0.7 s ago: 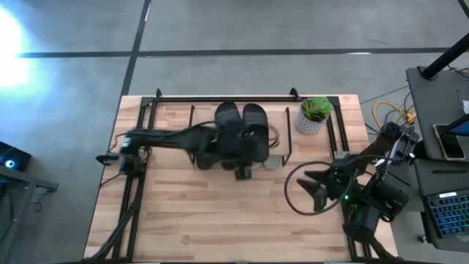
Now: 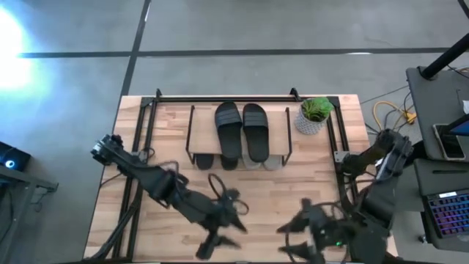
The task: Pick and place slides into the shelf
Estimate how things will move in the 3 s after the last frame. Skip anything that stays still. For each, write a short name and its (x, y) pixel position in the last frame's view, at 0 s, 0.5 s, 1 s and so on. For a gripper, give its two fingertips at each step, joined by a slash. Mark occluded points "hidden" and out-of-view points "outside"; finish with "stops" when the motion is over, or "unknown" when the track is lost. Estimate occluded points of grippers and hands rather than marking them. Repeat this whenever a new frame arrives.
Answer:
robot's left gripper: (241, 216)/(237, 229) (220, 216)/(212, 228) (181, 151)/(178, 161) (179, 144)/(177, 151) (185, 146)/(185, 151) stops
robot's right gripper: (276, 241)/(276, 226) (287, 219)/(278, 208) (302, 171)/(298, 161) (300, 159)/(296, 150) (300, 161)/(296, 154) (297, 165)/(295, 158) (298, 165)/(295, 158)

